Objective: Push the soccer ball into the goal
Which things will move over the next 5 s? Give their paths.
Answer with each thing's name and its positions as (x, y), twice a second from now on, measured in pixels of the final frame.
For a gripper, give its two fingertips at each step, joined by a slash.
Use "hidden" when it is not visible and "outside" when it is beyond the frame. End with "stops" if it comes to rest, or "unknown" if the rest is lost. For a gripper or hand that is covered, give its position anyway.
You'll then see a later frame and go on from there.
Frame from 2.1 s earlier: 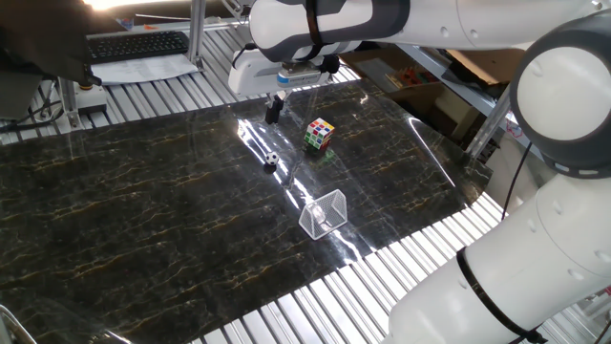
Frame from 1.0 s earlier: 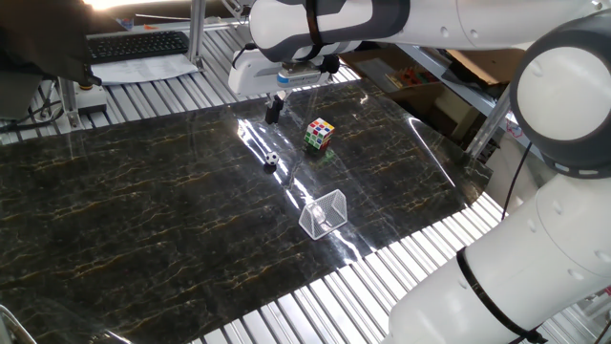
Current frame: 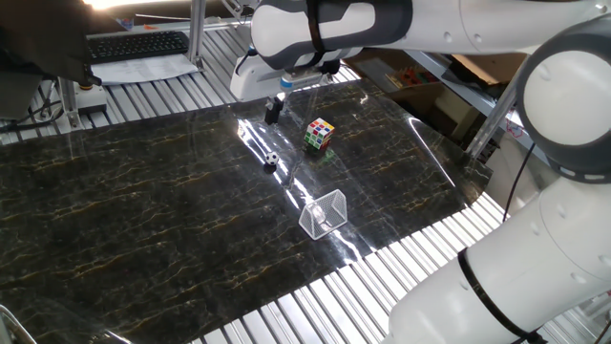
gripper: (271, 122)/(271, 122) (270, 121)/(270, 121) (270, 121)/(270, 121) (270, 121)/(270, 121) (270, 121)/(270, 121) (270, 121)/(270, 121) (270, 121)/(270, 121) (269, 122)/(269, 122) (268, 123)/(268, 123) (261, 130)/(261, 130) (254, 132)/(254, 132)

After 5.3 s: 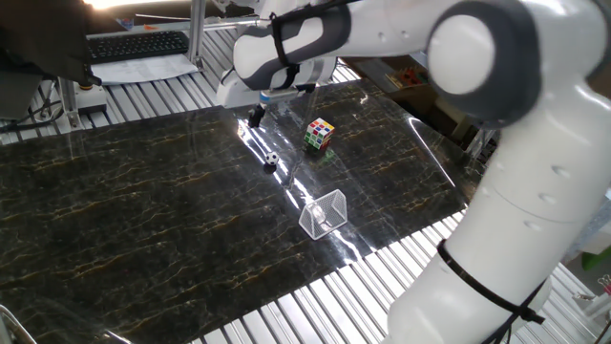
gripper: (253, 126)/(253, 126) (252, 131)/(252, 131) (253, 132)/(253, 132) (253, 133)/(253, 133) (242, 137)/(242, 137) (245, 136)/(245, 136) (250, 142)/(250, 142) (251, 143)/(251, 143) (253, 143)/(253, 143) (258, 149)/(258, 149) (263, 151)/(263, 151)

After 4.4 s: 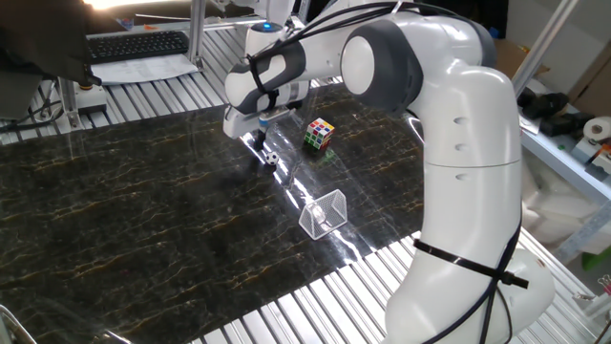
small black and white soccer ball: (271, 159) (274, 162) (277, 165) (280, 169) (283, 173) (287, 180) (292, 187) (296, 192) (296, 192) (297, 193) (301, 196)
gripper: (257, 148)/(257, 148) (262, 151)/(262, 151) (267, 155)/(267, 155) (275, 163)/(275, 163) (276, 165)/(276, 165) (280, 172)/(280, 172) (284, 176)/(284, 176) (273, 178)/(273, 178) (282, 186)/(282, 186) (287, 186)/(287, 186) (292, 192)/(292, 192)

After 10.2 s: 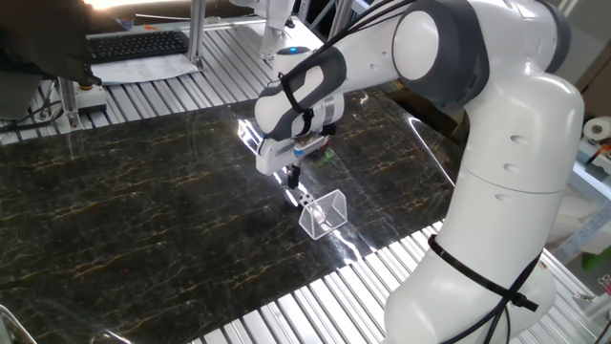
small black and white soccer ball: (305, 201) (306, 201) (314, 206) (319, 214) stops
gripper: (293, 187)/(293, 187) (294, 193)/(294, 193) (305, 194)/(305, 194) (305, 196)/(305, 196) (306, 201)/(306, 201) (306, 198)/(306, 198) (305, 195)/(305, 195) (298, 184)/(298, 184) (298, 167)/(298, 167) (301, 155)/(301, 155) (300, 151)/(300, 151)

